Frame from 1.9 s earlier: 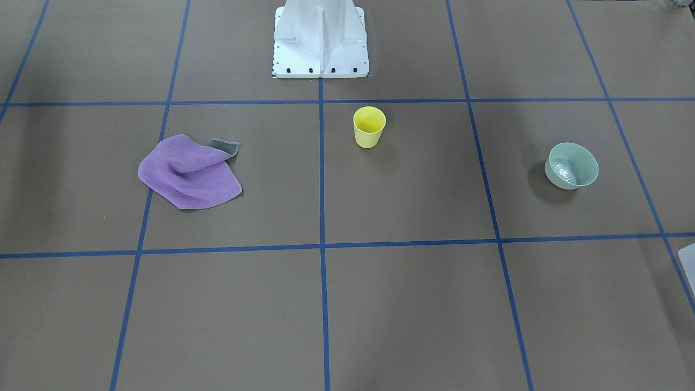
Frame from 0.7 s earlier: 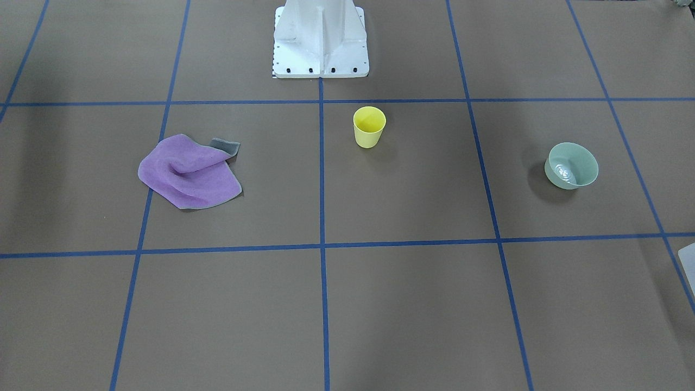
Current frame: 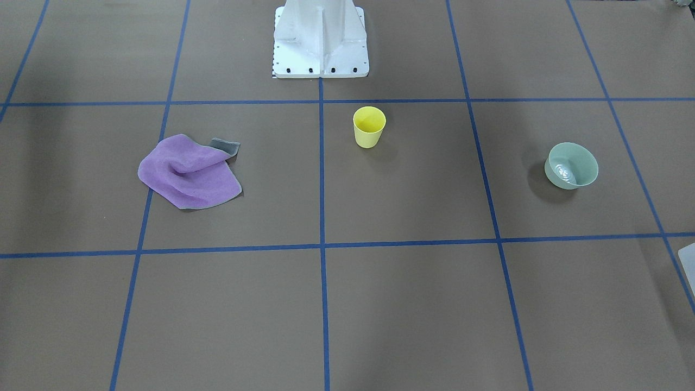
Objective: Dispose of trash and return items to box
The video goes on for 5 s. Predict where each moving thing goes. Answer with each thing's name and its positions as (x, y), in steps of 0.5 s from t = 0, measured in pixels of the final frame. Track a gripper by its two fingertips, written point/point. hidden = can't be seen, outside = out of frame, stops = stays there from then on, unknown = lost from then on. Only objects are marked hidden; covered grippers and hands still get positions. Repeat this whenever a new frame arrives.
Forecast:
purple cloth: (190, 173) (190, 173) (190, 173) (190, 173) (190, 173) (180, 173) (145, 174) hidden hidden hidden hidden
robot's left gripper: outside outside outside/(688, 98) outside/(682, 92) outside/(682, 90) outside/(680, 85) outside/(679, 85) outside/(679, 87) outside/(674, 92) (669, 103)/(624, 96) (550, 88)/(508, 83)
robot's right gripper: outside (11, 137)/outside (86, 148)/(44, 159) (159, 155)/(124, 164) (192, 161)/(162, 170) (185, 168)/(172, 171) (155, 164)/(154, 164) (24, 138)/(22, 139) outside outside outside

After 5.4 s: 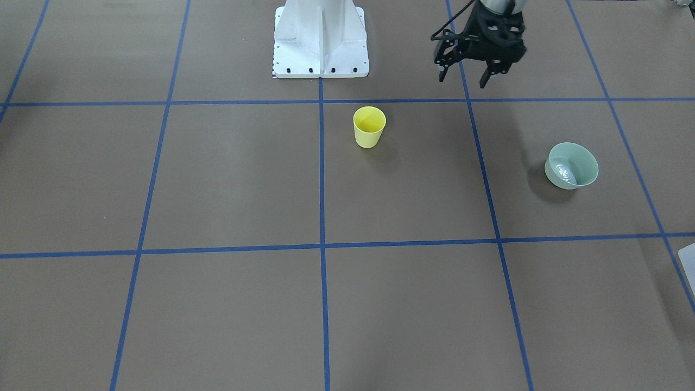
yellow cup: (369, 127) (369, 127) (369, 127) (369, 127) (369, 127) (412, 128) (487, 130) hidden hidden hidden hidden
robot's left gripper: (477, 88)/(440, 82) (433, 97)/(395, 88) (416, 123)/(380, 116) (409, 132)/(377, 125) (395, 128)/(377, 124) (386, 116)/(385, 116) (468, 117)/(467, 117) (642, 167)/(641, 167) outside outside outside

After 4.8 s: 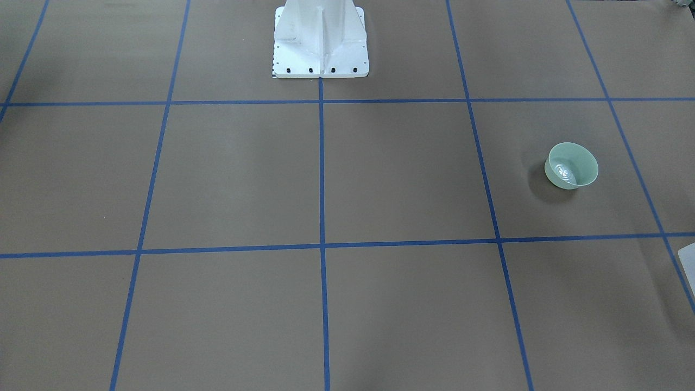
robot's left gripper: outside outside outside outside outside outside/(683, 230) (618, 177)/(597, 174) (603, 174)/(584, 171) (590, 176)/(585, 175) (592, 172)/(591, 172) outside

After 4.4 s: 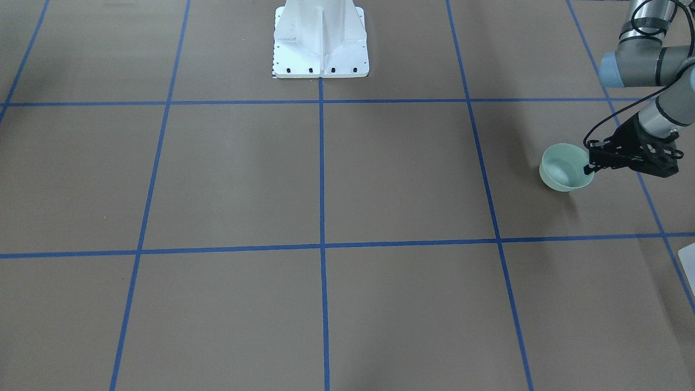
robot's left gripper: (588, 172)/(587, 172) (673, 205)/(672, 204) outside outside outside outside outside outside/(679, 203) (651, 121)/(610, 117) (645, 112)/(604, 108) (666, 121)/(620, 118)

